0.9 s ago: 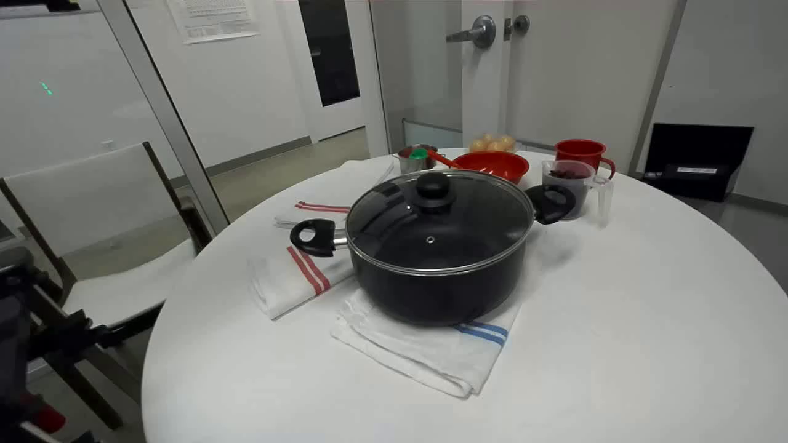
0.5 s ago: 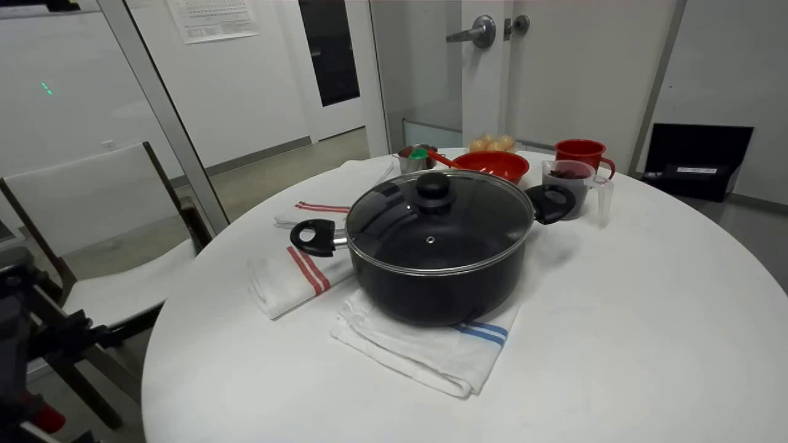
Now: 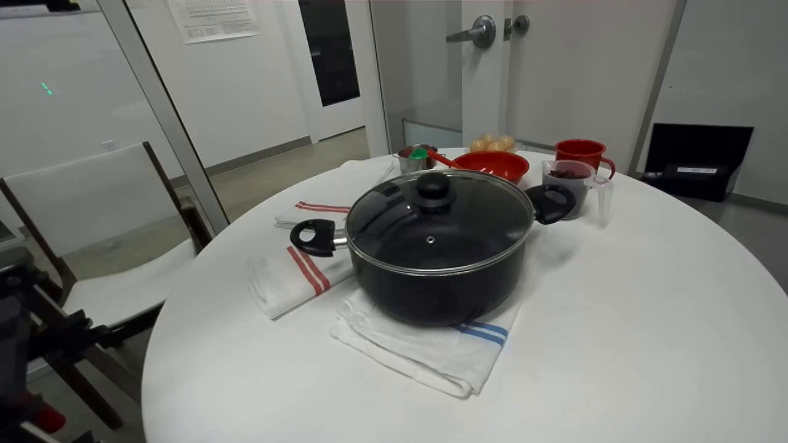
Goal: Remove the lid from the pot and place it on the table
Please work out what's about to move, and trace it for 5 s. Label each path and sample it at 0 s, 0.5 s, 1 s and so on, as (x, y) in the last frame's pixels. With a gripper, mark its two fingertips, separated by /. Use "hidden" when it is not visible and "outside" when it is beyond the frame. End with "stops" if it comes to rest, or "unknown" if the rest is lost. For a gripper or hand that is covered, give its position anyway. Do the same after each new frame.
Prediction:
glass pot lid with black knob: (440, 220) (440, 220) (440, 220) (440, 220) (440, 220) (440, 220) (440, 220) (440, 219) (444, 210) (435, 187) (396, 156)
gripper: outside outside outside (333, 100)/(348, 85) (366, 157)/(391, 138) (402, 184)/(427, 162) (420, 198)/(446, 175) (430, 199)/(445, 184) (433, 196)/(447, 183) (430, 162)/(443, 148) (400, 115)/(409, 104)

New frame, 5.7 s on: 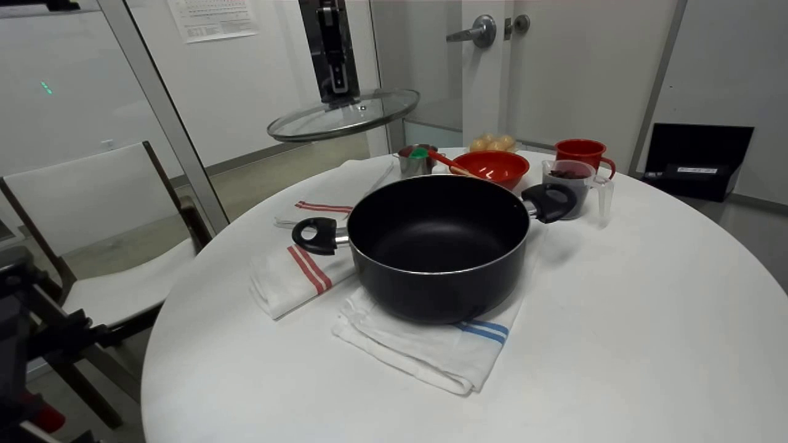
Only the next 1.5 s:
glass pot lid with black knob: (343, 116) (343, 140) (343, 165) (343, 181)
gripper: (343, 92)/(344, 90) (340, 102)/(332, 103) (348, 139)/(338, 138) (351, 177)/(341, 174)

